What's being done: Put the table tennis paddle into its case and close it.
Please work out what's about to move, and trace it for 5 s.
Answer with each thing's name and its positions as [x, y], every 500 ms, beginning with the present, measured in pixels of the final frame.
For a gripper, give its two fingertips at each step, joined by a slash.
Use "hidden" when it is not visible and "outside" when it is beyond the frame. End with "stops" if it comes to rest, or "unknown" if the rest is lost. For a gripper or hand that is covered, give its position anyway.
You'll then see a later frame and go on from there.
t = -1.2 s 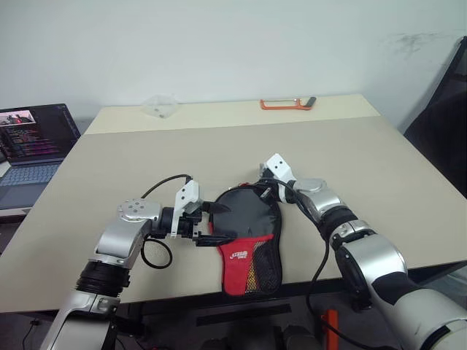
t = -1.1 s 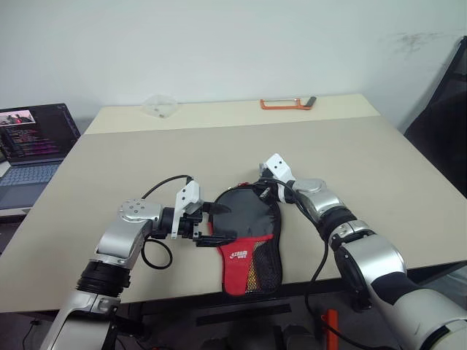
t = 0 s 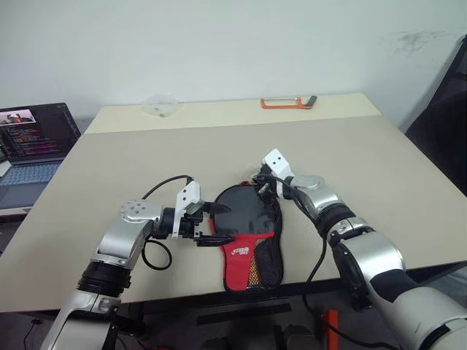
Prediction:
red and black paddle case: [249, 235] [253, 234] [259, 234] [258, 235] [257, 235] [256, 236] [256, 236] [261, 237] [264, 239] [269, 240] [273, 240]
gray plush zipper charm: hidden hidden [288, 175] [287, 175] [285, 176] [285, 175] [303, 173] [338, 211] [339, 271] [338, 319] [323, 333]
left gripper: [231, 210]/[236, 238] [238, 209]/[243, 238] [247, 208]/[252, 237] [259, 205]/[264, 232] [263, 205]/[269, 232] [266, 206]/[271, 233] [264, 206]/[270, 233] [267, 208]/[273, 235] [270, 209]/[275, 236] [276, 211]/[281, 237] [281, 211]/[286, 238]
right gripper: [251, 180]/[253, 184] [268, 191]/[264, 204] [292, 198]/[280, 222] [293, 183]/[281, 201] [283, 174]/[275, 186] [280, 167]/[275, 176] [300, 163]/[298, 172] [338, 202]/[332, 211] [338, 263]/[331, 272] [336, 315]/[328, 325] [320, 330]/[312, 340]

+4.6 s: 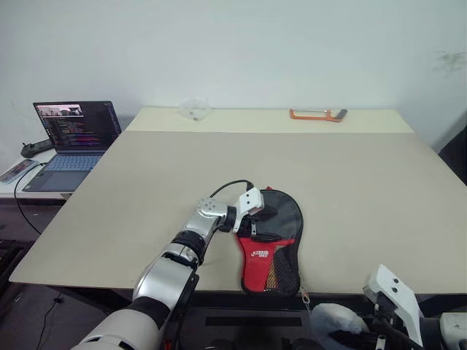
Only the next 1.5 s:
gray plush zipper charm: [339, 327] [320, 334] [318, 335] hidden
left gripper: [277, 211]/[282, 238] [282, 211]/[287, 238] [278, 210]/[283, 236] [269, 206]/[276, 233]
right gripper: [336, 324]/[328, 335] [317, 332]/[308, 341] [332, 308]/[320, 328] [331, 213]/[317, 242]

